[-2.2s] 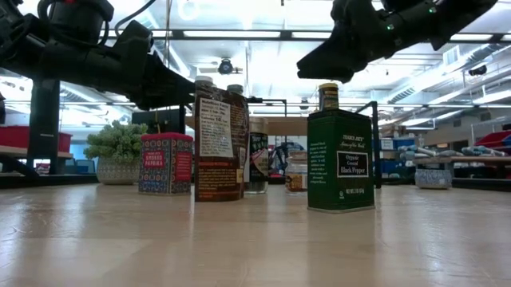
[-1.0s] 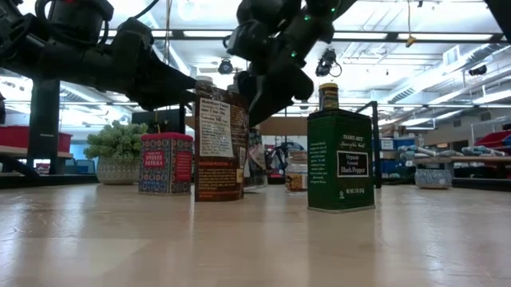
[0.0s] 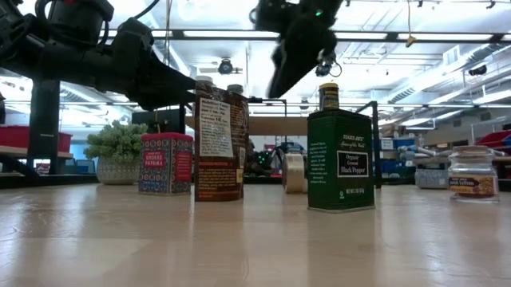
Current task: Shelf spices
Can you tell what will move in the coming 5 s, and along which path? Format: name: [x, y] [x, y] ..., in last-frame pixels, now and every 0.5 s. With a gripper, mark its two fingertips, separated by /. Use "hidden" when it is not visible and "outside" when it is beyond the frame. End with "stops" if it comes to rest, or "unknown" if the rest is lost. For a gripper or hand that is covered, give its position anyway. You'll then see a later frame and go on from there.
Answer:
round spice jar with dark label: [316, 173] [318, 173] [320, 173] [328, 164] [330, 61] [297, 38] [285, 60] [282, 86] [285, 90] [287, 90] [289, 90]
robot's right gripper: [275, 97]/[269, 99] [330, 142]/[322, 142] [318, 180]/[313, 177] [331, 186]/[326, 184] [328, 64]/[326, 76] [267, 52]/[280, 57] [262, 71]/[274, 78] [265, 87]/[278, 93] [263, 93]/[278, 99] [264, 73]/[278, 78] [271, 62]/[286, 65]

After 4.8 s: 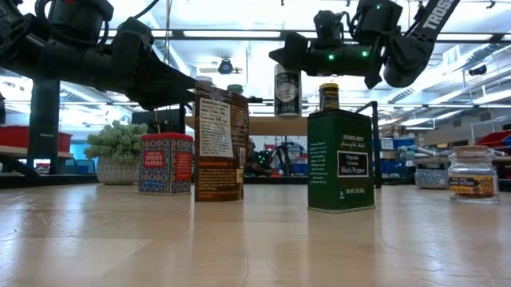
round spice jar with dark label: [287, 90] [291, 91] [291, 91] [291, 91] [291, 91] [293, 92] [295, 94] stops
robot's right gripper: [269, 54]/[283, 59] [272, 59]/[287, 61] [277, 32]/[292, 35] [319, 29]/[321, 29] [299, 99]/[299, 99] [287, 110]/[287, 110] [296, 117]/[296, 117] [312, 91]/[312, 91] [309, 96]/[309, 96] [302, 103]/[302, 103] [300, 104]/[300, 104]

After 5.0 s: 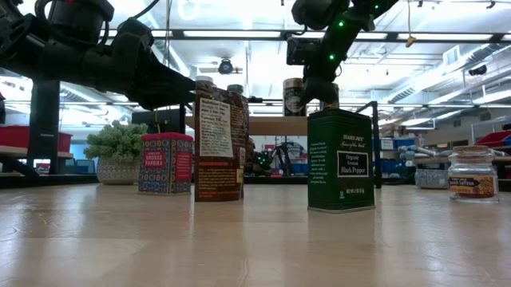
robot's left gripper: [196, 96]/[195, 86] [196, 96]/[195, 86] [196, 96]/[195, 87] [196, 94]/[196, 84] [196, 88]/[199, 76] [195, 86]/[202, 68] [196, 82]/[201, 70] [197, 73]/[198, 66] [197, 74]/[198, 65] [190, 111]/[192, 98] [205, 97]/[205, 88]
robot's right gripper: [300, 104]/[300, 104] [302, 104]/[302, 104] [315, 78]/[315, 78] [366, 77]/[366, 77] [409, 63]/[409, 63] [437, 91]/[437, 91] [446, 109]/[446, 109] [434, 102]/[435, 102] [427, 119]/[427, 119] [424, 116]/[424, 117] [422, 115]/[422, 115]

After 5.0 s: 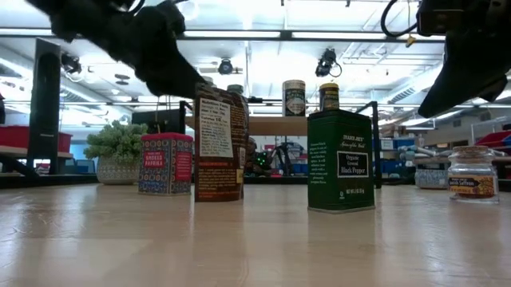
red patterned paprika tin: [166, 163] [166, 163] [167, 163] [169, 162] [171, 161] [172, 163] [172, 163] [172, 163] [173, 161] [174, 157] [175, 153]
robot's left gripper: [205, 97]/[205, 88] [177, 110]/[166, 105] [175, 122]/[158, 120] [177, 142]/[157, 142] [179, 143]/[157, 143] [183, 133]/[164, 134] [185, 129]/[169, 128] [189, 133]/[178, 133] [187, 134]/[172, 134] [182, 154]/[162, 157] [177, 158]/[162, 160]
robot's right gripper: [422, 115]/[422, 115] [422, 115]/[422, 115] [421, 114]/[421, 114] [423, 112]/[423, 112] [422, 110]/[422, 111] [422, 109]/[422, 110] [424, 107]/[424, 107] [425, 104]/[424, 105] stops

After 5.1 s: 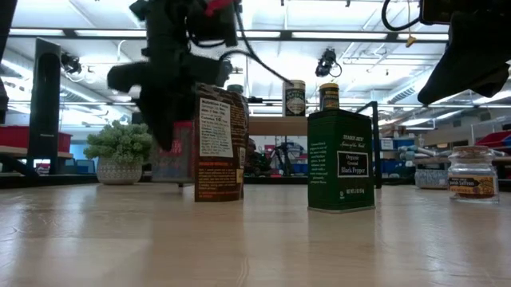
red patterned paprika tin: [176, 152] [196, 133] [217, 113] [237, 94] [240, 97] [243, 100] stops
robot's left gripper: [183, 151]/[169, 153] [227, 72]/[220, 69] [235, 64]/[233, 61] [235, 95]/[233, 91] [244, 102]/[243, 99] [241, 100]/[240, 96] [239, 96]/[237, 93] [240, 96]/[240, 93] [241, 96]/[241, 94] stops

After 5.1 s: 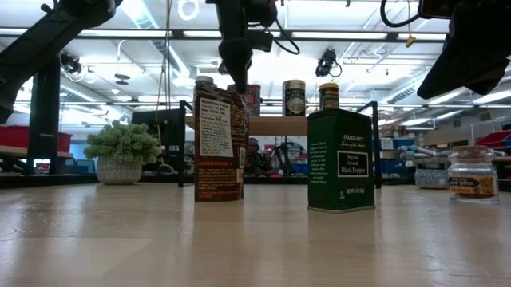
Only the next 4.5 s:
brown pouch with nutrition label: [221, 143] [221, 143] [221, 143] [221, 143] [221, 143] [221, 143] [221, 143] [223, 145] [227, 146] [231, 148]
robot's left gripper: [243, 93]/[242, 93] [250, 72]/[249, 70] outside outside [161, 48]/[154, 30] [155, 92]/[148, 78] [154, 96]/[146, 84] [152, 101]/[144, 90] stops
robot's right gripper: [422, 95]/[422, 96] [422, 95]/[422, 95] [422, 95]/[422, 95] [426, 89]/[425, 90] [384, 82]/[384, 83] [309, 39]/[309, 39] [177, 21]/[177, 21] [173, 96]/[173, 96] [244, 127]/[244, 127] [249, 126]/[249, 126]

